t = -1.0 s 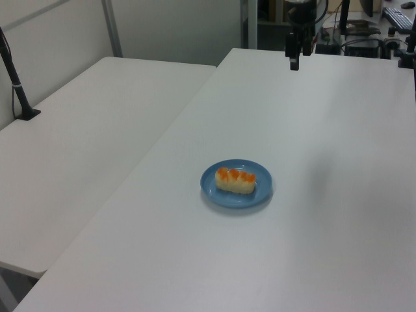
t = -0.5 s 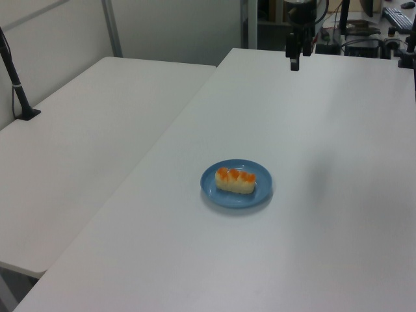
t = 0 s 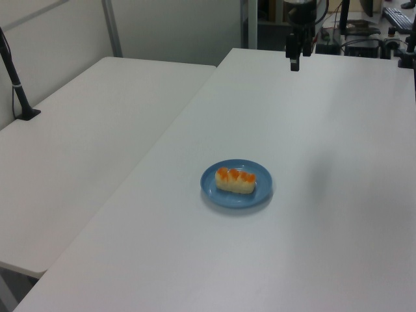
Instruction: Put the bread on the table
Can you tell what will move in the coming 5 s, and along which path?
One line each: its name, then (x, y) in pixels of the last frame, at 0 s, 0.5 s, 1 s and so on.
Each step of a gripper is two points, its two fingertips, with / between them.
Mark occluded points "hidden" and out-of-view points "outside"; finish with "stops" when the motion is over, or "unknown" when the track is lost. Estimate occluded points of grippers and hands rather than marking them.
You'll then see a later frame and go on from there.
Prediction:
orange-topped bread loaf: (235, 181) (235, 181) (235, 181) (235, 181) (235, 181) (232, 173) (275, 144) (312, 170) (310, 194) stops
gripper: (307, 57)/(296, 71) (307, 59)/(296, 73) (273, 99)/(261, 113) (247, 153)/(234, 169) (245, 168)/(234, 185) (238, 167)/(232, 176) (280, 135)/(277, 144) (319, 165)/(317, 176) (317, 188)/(312, 204) (302, 142)/(292, 161) unknown

